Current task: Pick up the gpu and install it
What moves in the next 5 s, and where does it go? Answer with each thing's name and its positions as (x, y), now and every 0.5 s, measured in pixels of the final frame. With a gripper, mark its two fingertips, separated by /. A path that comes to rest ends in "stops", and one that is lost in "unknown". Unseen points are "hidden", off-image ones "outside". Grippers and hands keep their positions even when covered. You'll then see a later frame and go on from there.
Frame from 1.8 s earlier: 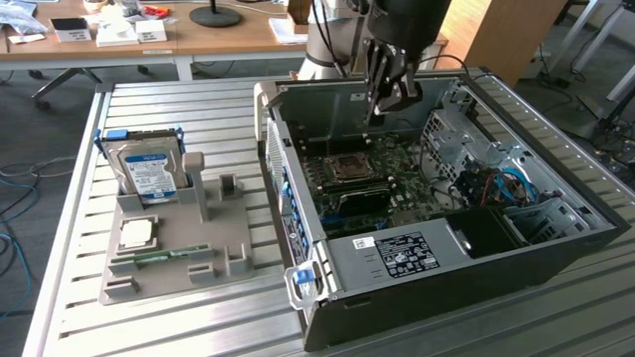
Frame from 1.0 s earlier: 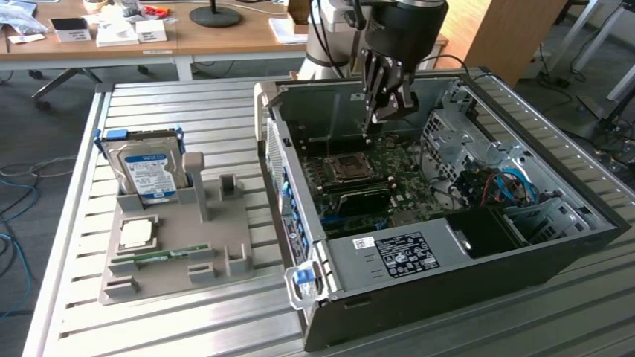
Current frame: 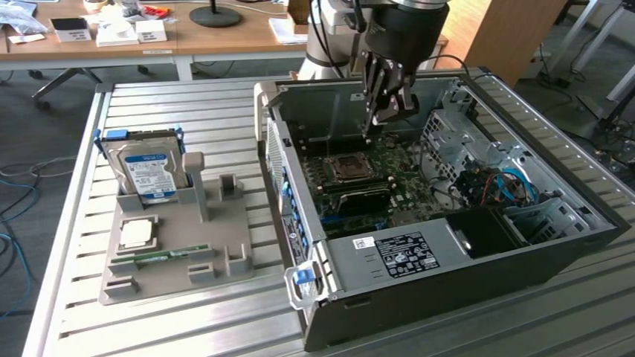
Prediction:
gripper: (371, 133)/(371, 134) (372, 136)/(372, 136) (374, 136)/(374, 136) (374, 136)/(374, 136) (374, 136)/(374, 137) (373, 140)/(373, 141) (372, 145)/(372, 146) (371, 149)/(371, 149) (370, 152)/(370, 152) (369, 156)/(369, 156) (368, 158)/(369, 158)

